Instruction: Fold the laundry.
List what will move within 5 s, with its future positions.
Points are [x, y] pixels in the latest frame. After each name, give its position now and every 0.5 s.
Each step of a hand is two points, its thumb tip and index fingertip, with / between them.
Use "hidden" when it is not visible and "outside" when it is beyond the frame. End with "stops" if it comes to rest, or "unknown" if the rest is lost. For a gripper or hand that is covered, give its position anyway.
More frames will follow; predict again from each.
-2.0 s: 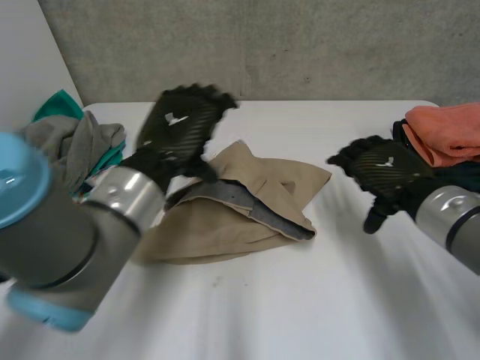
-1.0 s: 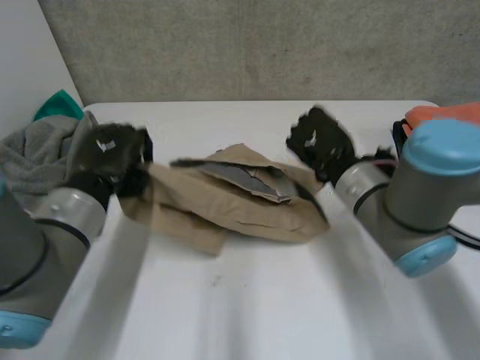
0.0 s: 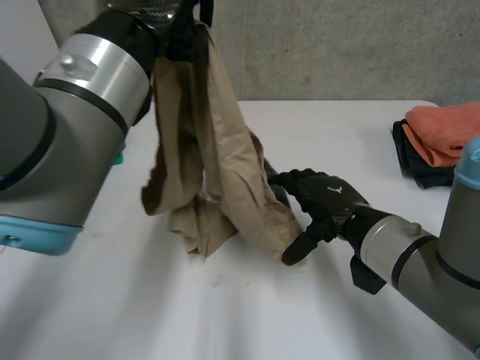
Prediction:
khaki shorts: [215, 157] [217, 184] [227, 189] [236, 218] [229, 214] [226, 160] [256, 70] [255, 109] [272, 229] [275, 237] [285, 215]
left robot hand: [189, 51]/[205, 24] [214, 86]/[223, 65] [169, 134]/[176, 108] [176, 211]/[182, 169] [159, 225]/[164, 190] [143, 189]/[149, 165] outside [147, 95]/[157, 69] [150, 300]/[180, 257] [189, 239]/[219, 191] [207, 170]/[232, 110]
right robot hand: [287, 260]/[269, 180] [275, 248]/[273, 229] [350, 154]/[341, 133] [333, 205]/[317, 158] [332, 235]/[311, 195] [351, 165]/[336, 148] outside [361, 99]/[348, 75] [403, 250]/[370, 224] [390, 252]/[362, 216] [386, 225]/[365, 172]

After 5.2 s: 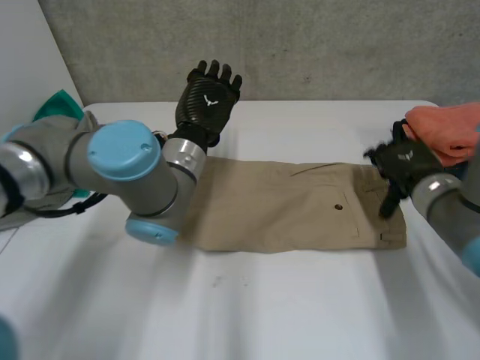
khaki shorts: [289, 206] [301, 210] [293, 206] [283, 223] [281, 225] [277, 227] [272, 209] [374, 116] [445, 103] [445, 128] [445, 128]
left robot hand: [215, 142]/[238, 77] [212, 169]/[235, 99] [192, 164]/[211, 81] [229, 147]/[252, 60] [248, 224]/[266, 157] [254, 213]/[289, 141] [281, 198]/[336, 121] [274, 174]/[327, 90] [270, 170]/[322, 84] [276, 147]/[330, 45] [137, 146]/[165, 66]
right robot hand: [385, 214]/[366, 155] [416, 216]/[407, 199] [271, 214]/[249, 191] [321, 189]/[302, 108] [343, 230]/[319, 169] [329, 247]/[299, 183] [304, 242]/[279, 190] [410, 127]/[401, 88] outside outside [341, 187]/[311, 119]

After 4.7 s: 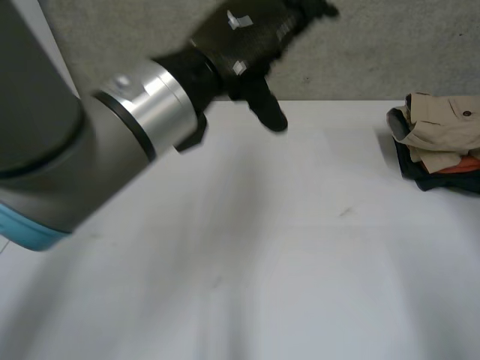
gray towel: [53, 165] [53, 165] [57, 159] [122, 181] [188, 203] [214, 211] [214, 210] [229, 207] [248, 204] [266, 200] [244, 195]
left robot hand: [281, 128]/[336, 13] [41, 159]/[51, 102] [67, 116]/[75, 83] [93, 174]/[107, 131] [119, 232]/[139, 180] [120, 248]/[140, 203] [106, 238]/[122, 208] [116, 224]/[129, 199] [131, 210]/[143, 186] [147, 196]/[156, 174] [158, 178]/[165, 156]
right robot hand: outside [341, 187]/[311, 119] [353, 211]/[322, 146] [342, 233]/[308, 169] [332, 254]/[294, 192] [328, 245]/[295, 194] [327, 215]/[304, 181] [338, 187]/[319, 160] [351, 159]/[335, 136] [365, 130]/[351, 112] [364, 208]/[345, 154]

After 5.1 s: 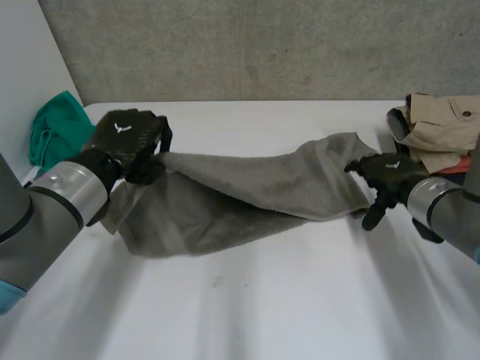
gray towel: [240, 195] [229, 178] [248, 169] [261, 153] [248, 170] [239, 181] [239, 191] [252, 222] [269, 229] [272, 221] [280, 216]
left robot hand: [157, 173]/[165, 151] [161, 131]/[167, 110] [144, 124]/[150, 102] [135, 120]/[144, 95] [136, 187]/[146, 152] [127, 235]/[137, 199] [102, 253]/[112, 228] [86, 251]/[102, 226] [117, 204]/[136, 169] [138, 198]/[159, 147] [153, 193]/[175, 127]
right robot hand: [367, 227]/[347, 169] [351, 202]/[343, 182] [409, 117]/[400, 98] [410, 109]/[399, 89] [388, 166]/[376, 146] [375, 201]/[362, 182] [385, 216]/[369, 196] [420, 261]/[392, 237] [419, 231]/[395, 202] [416, 245]/[392, 201] [421, 246]/[398, 194]

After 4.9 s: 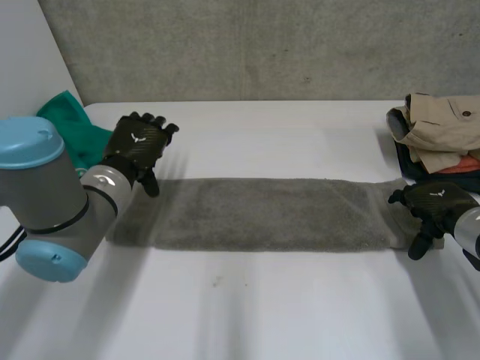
gray towel: [274, 214] [303, 222] [261, 202] [253, 227] [241, 224] [235, 228] [232, 235] [229, 235] [227, 232] [226, 232] [230, 212]
left robot hand: [155, 193]/[176, 128] [146, 192]/[169, 123] [140, 199]/[161, 125] [149, 195]/[172, 121] [152, 195]/[175, 118] [171, 223]/[188, 148] [200, 269]/[208, 201] [223, 243]/[248, 172] [241, 204]/[286, 127] [240, 204]/[286, 128] [237, 200]/[284, 124]
right robot hand: [413, 256]/[390, 200] [453, 207]/[432, 170] [236, 223]/[205, 196] [293, 236]/[251, 172] [240, 256]/[202, 214] [241, 260]/[207, 219] [277, 253]/[249, 199] [270, 260]/[238, 202] [256, 266]/[219, 207] [256, 263]/[220, 205] [255, 226]/[229, 184]

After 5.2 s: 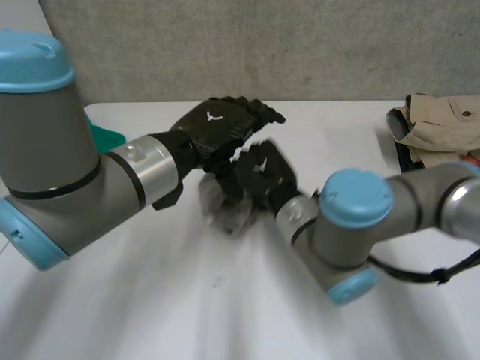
khaki shorts: [445, 128] [445, 128] [443, 137] stops
gray towel: [234, 199] [449, 34] [453, 112] stops
green towel: [73, 147] [73, 147] [73, 147] [73, 147] [73, 147] [73, 147] [80, 138] [119, 152] [176, 183] [234, 215] [240, 202]
left robot hand: [236, 196]/[283, 120] [222, 148]/[266, 57] [231, 165]/[278, 78] [216, 150]/[261, 57] [69, 111]/[78, 42] [63, 157]/[75, 123] [74, 133]/[85, 107] [102, 129]/[114, 107] [143, 160]/[158, 138] [184, 191]/[202, 168] [174, 154]/[189, 129]
right robot hand: [255, 201]/[235, 169] [478, 47]/[474, 19] [478, 135]/[475, 100] outside [330, 167]/[300, 93] [331, 241]/[294, 176] [336, 246]/[301, 181] [336, 245]/[306, 185] [330, 249]/[307, 198] [325, 253]/[309, 211] [327, 210]/[311, 182]

